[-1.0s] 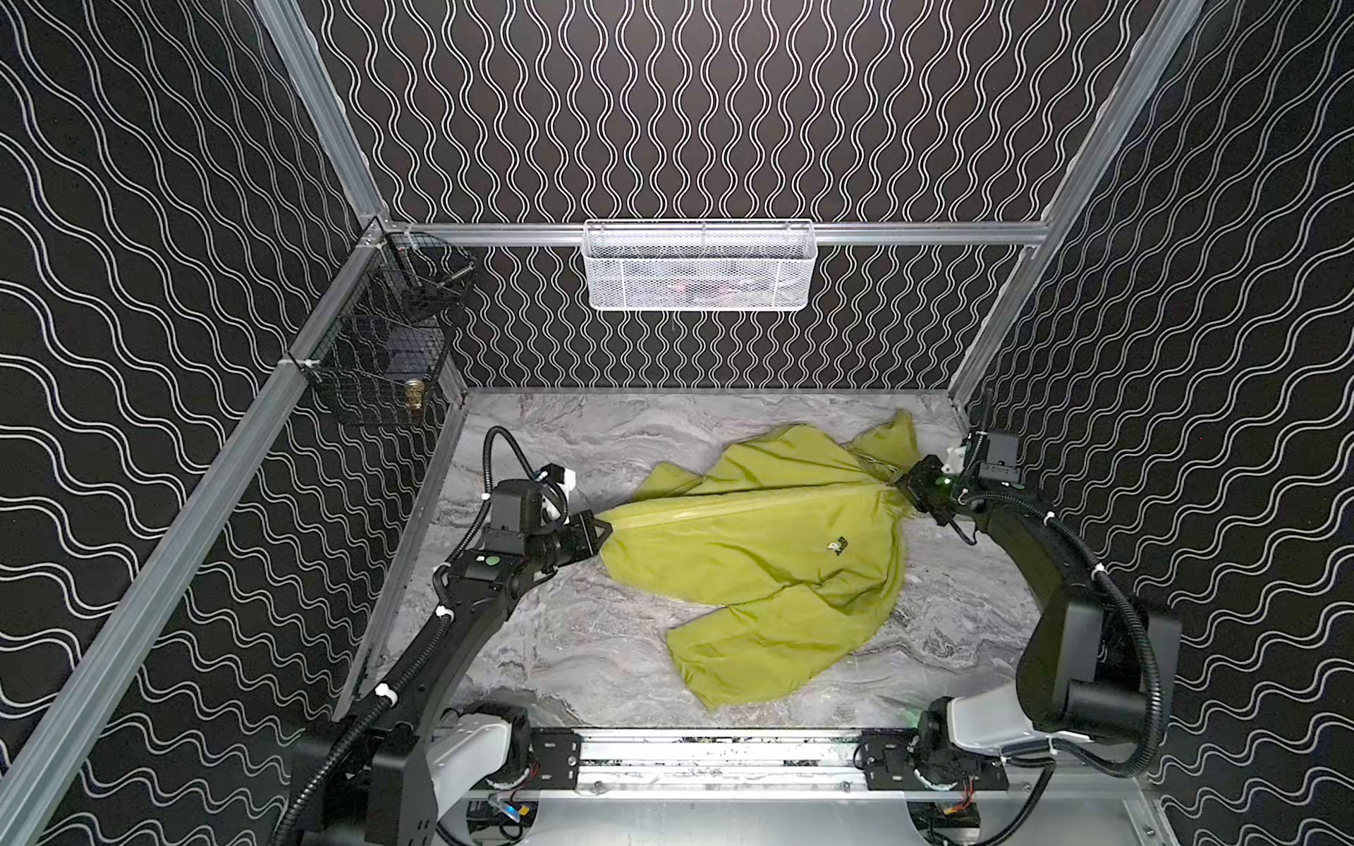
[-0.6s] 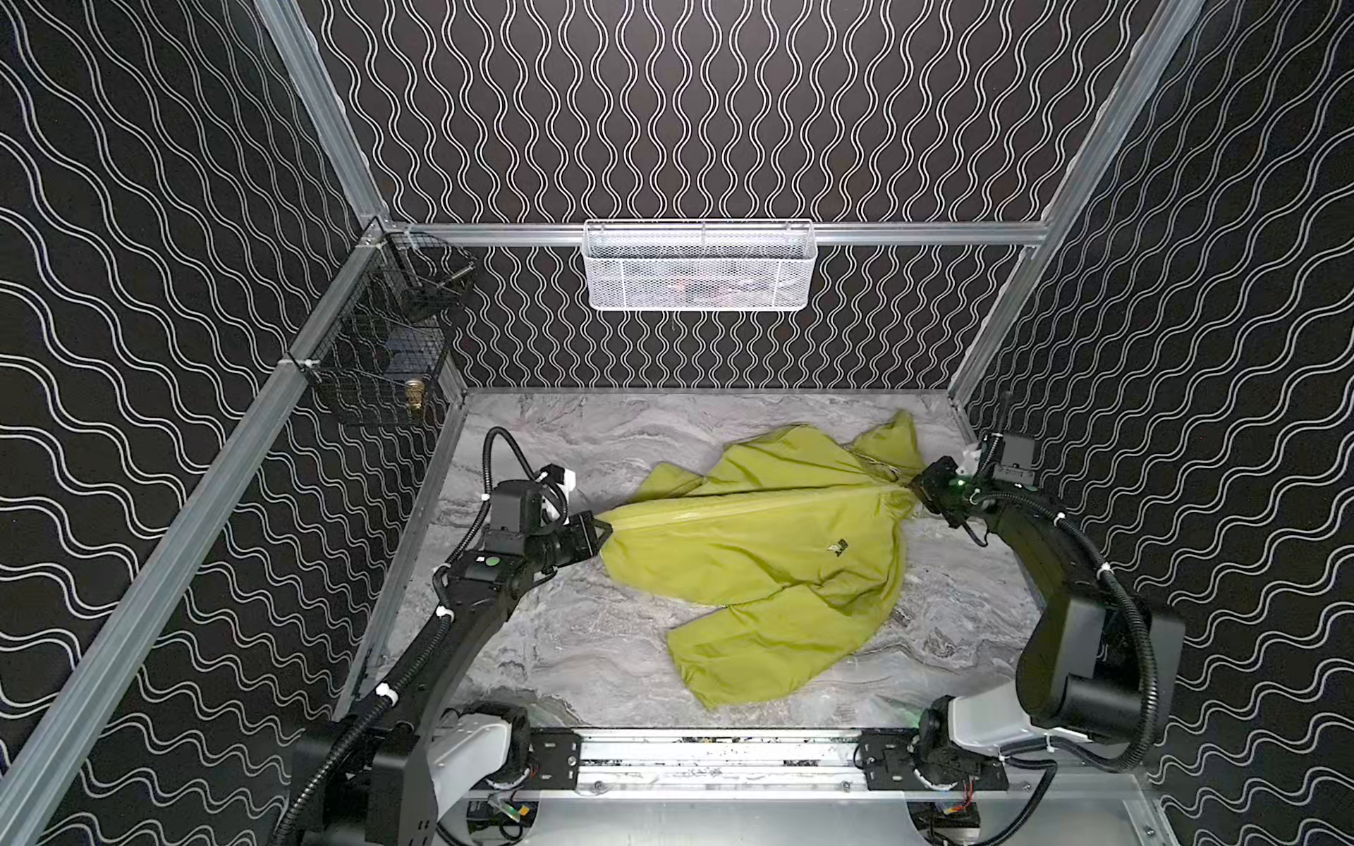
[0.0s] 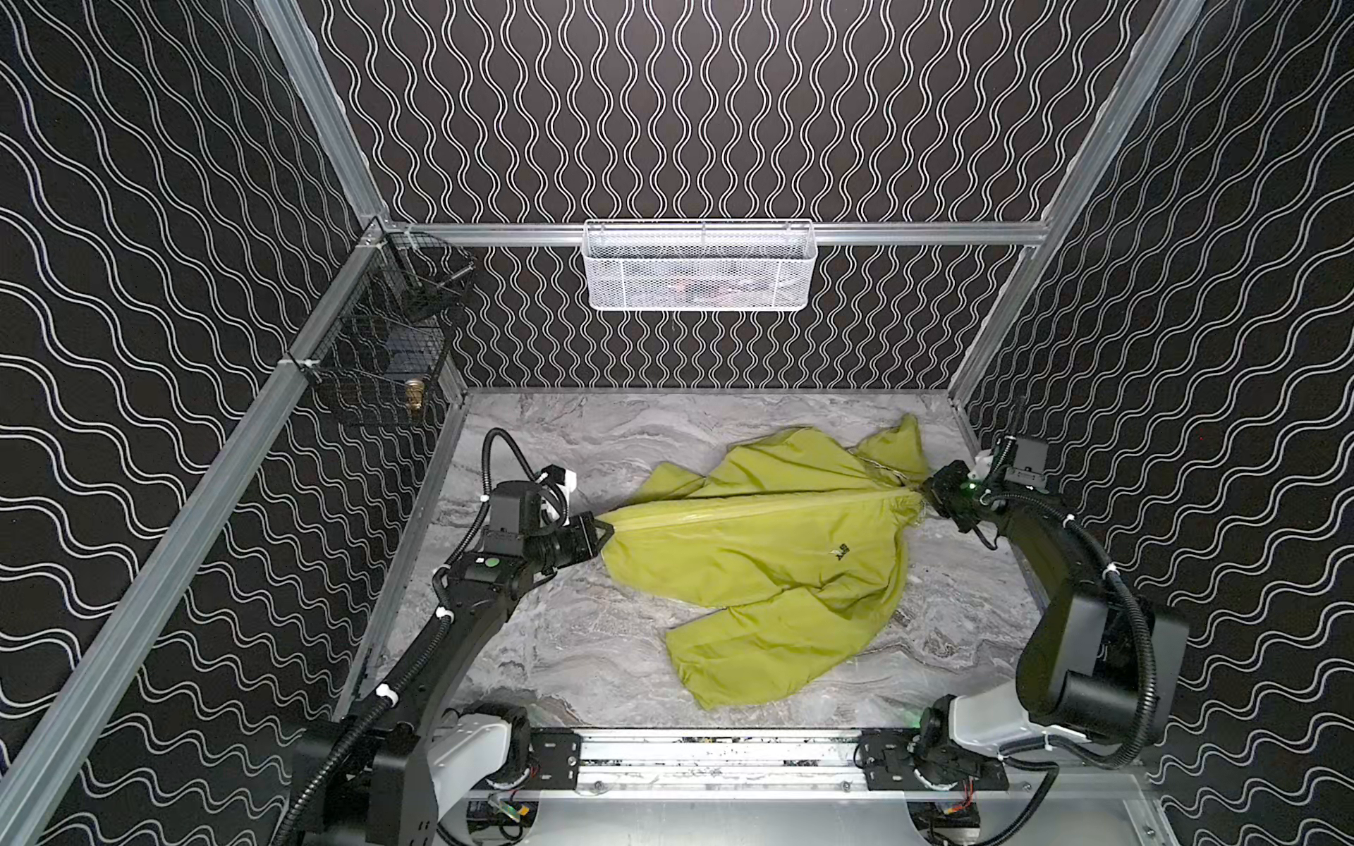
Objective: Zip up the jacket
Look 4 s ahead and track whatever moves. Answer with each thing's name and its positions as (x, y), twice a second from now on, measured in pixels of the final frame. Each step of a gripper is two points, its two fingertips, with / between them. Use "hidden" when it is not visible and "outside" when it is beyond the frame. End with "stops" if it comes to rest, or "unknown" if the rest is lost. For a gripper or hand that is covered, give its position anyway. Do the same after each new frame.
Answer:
lime green jacket: (776, 552) (762, 503) (760, 423) (745, 455) (745, 486) stops
robot's left gripper: (610, 529)/(610, 529) (613, 474)/(613, 474) (596, 278)/(597, 278) (585, 480)/(586, 479) (529, 542)/(572, 516) (475, 421)/(532, 407) (495, 510)/(547, 502) (524, 527)/(574, 527) (519, 508)/(569, 507)
robot's right gripper: (925, 489)/(925, 490) (921, 452)/(921, 453) (962, 306)/(962, 306) (894, 467)/(894, 467) (900, 505)/(923, 540) (938, 424)/(973, 455) (919, 503)/(970, 527) (893, 524)/(946, 537) (896, 499)/(948, 513)

